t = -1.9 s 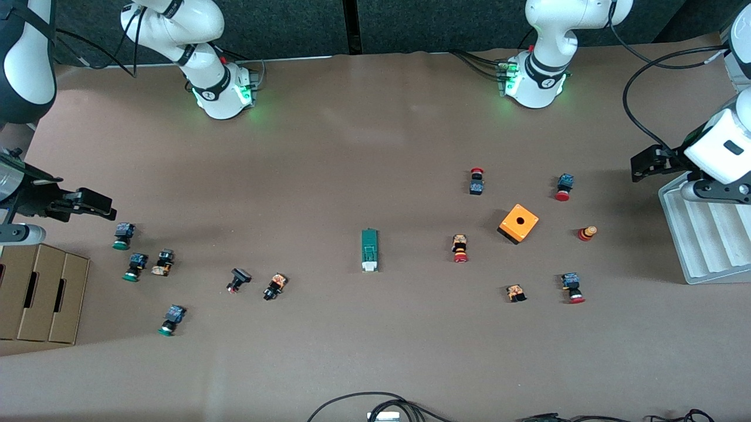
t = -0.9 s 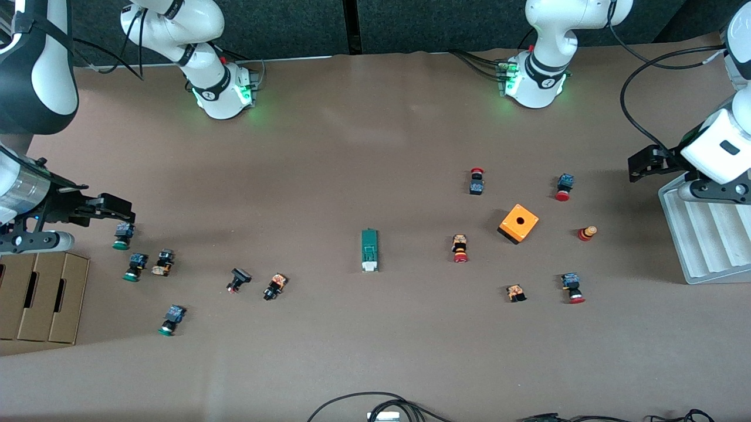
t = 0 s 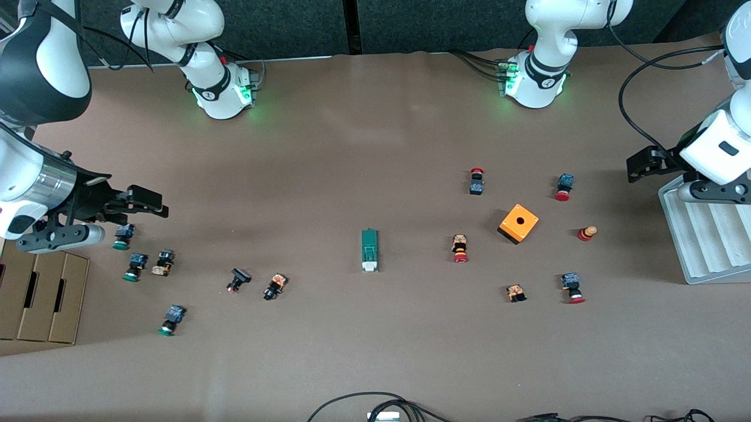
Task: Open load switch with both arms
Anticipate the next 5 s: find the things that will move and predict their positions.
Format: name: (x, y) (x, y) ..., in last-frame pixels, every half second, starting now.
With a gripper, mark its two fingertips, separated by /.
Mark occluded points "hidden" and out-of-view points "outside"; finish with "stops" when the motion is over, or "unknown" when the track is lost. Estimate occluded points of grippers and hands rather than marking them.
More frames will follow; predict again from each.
robot's left gripper: (631, 179)/(682, 181) (630, 179)/(681, 181) (631, 179)/(681, 181) (613, 179)/(661, 180) (532, 179)/(577, 173) (459, 180)/(501, 172) (396, 181)/(435, 173) (368, 184)/(403, 175) (356, 201)/(390, 196) (355, 215)/(387, 211) (350, 217)/(380, 215)
robot's right gripper: (128, 221)/(165, 214) (127, 234)/(165, 228) (119, 236)/(158, 230) stops

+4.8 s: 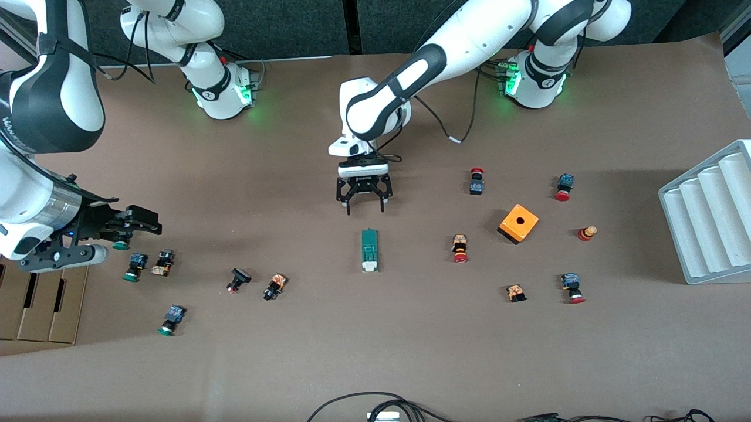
robot's left gripper: (350, 215)/(381, 212) (350, 221)/(380, 220) (350, 223)/(379, 221) (351, 230)/(380, 229) (350, 237)/(377, 237) (351, 237)/(378, 236) (355, 238)/(380, 237) stops
robot's right gripper: (120, 238)/(159, 231) (120, 238)/(159, 231) (140, 239)/(180, 229) (158, 252)/(199, 239) (205, 276)/(243, 260) (254, 275)/(287, 254) (282, 285)/(307, 256) (322, 286)/(338, 255) (334, 294)/(345, 262) (358, 285)/(364, 254) (365, 280)/(369, 250)

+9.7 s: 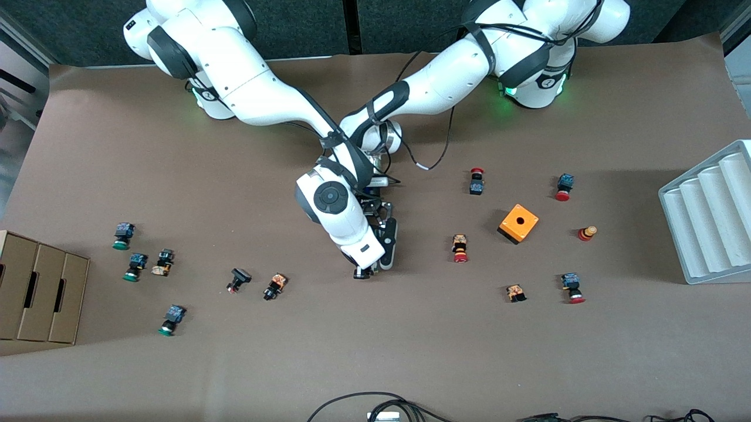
robot's right gripper: (370, 273)/(372, 261) (370, 273)/(372, 261) (370, 272)/(372, 260) (369, 271)/(371, 259) (369, 269)/(370, 257) (370, 265)/(372, 253) (370, 257)/(372, 245) (368, 253)/(370, 242) stops

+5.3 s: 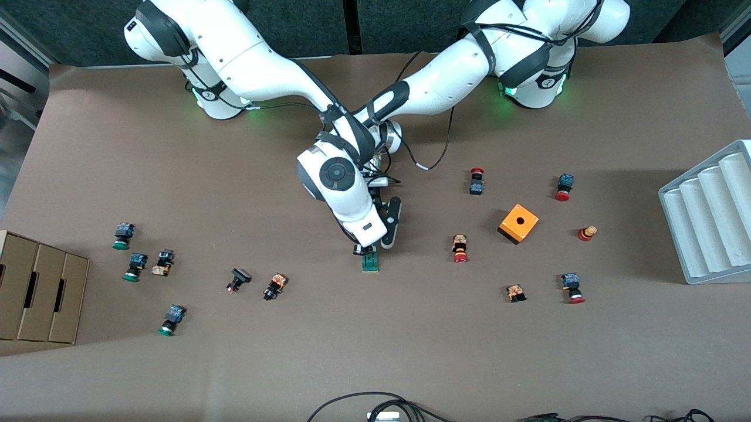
robot's right gripper: (370, 249)/(372, 237) (368, 248)/(371, 237) (367, 247)/(370, 235) (367, 244)/(370, 233) (367, 242)/(370, 231) (366, 242)/(369, 231) (366, 241)/(369, 231) (365, 242)/(369, 229) (363, 248)/(372, 218) (357, 245)/(369, 214) (321, 246)/(340, 213)

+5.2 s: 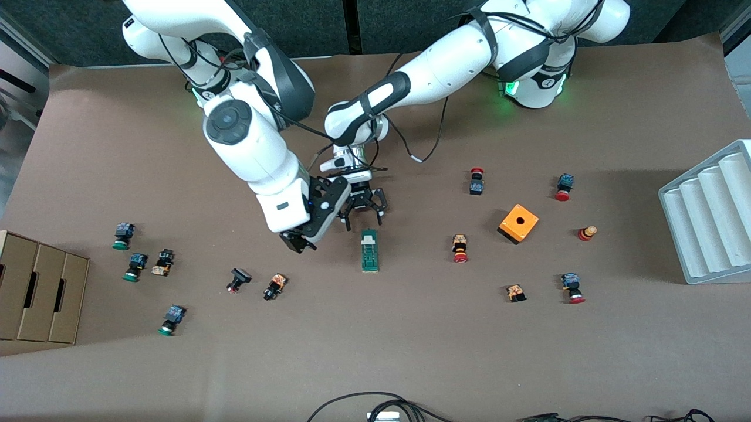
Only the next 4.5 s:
robot's left gripper: (350, 232)/(379, 226) (355, 222)/(382, 217) (359, 208)/(383, 206) (360, 192)/(382, 194) (381, 187)/(408, 196) (416, 191)/(452, 205) (463, 186)/(505, 204) (471, 183)/(514, 199) (475, 180)/(518, 197) (499, 182)/(545, 198)
robot's right gripper: (314, 246)/(335, 213) (262, 257)/(292, 225) (191, 270)/(227, 242) (140, 280)/(181, 256) (109, 274)/(150, 255) (83, 250)/(127, 239) (57, 240)/(99, 235) (66, 237)/(110, 236) (45, 215)/(88, 217) (57, 210)/(100, 211)

